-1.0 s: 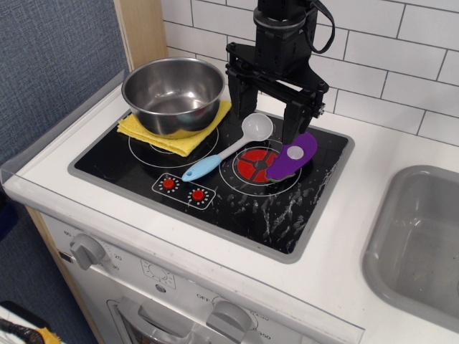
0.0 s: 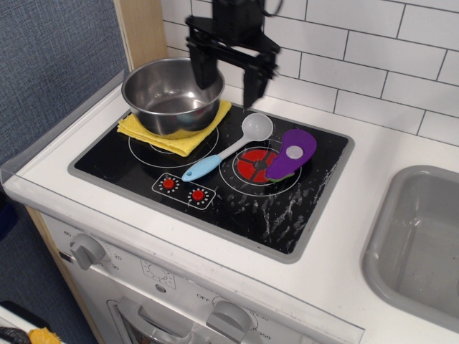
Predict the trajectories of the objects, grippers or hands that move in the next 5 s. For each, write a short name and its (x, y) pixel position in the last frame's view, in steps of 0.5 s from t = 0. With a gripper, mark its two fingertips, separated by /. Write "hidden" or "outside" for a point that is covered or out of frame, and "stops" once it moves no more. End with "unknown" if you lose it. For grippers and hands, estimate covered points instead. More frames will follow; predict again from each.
stainless steel bowl: (174, 98) (175, 97) (179, 95) (172, 94) (162, 61) (227, 131) (267, 195) (258, 205) (255, 202) stops
black robot gripper: (204, 88)/(249, 108) (192, 99)/(230, 115) (200, 119)/(229, 133) (200, 114)/(213, 121) (197, 82)/(207, 88) (271, 157)/(281, 166) (311, 232)/(325, 245) (297, 245)/(310, 257) (288, 244)/(302, 256) (285, 196)/(334, 222) (275, 171)/(335, 201)

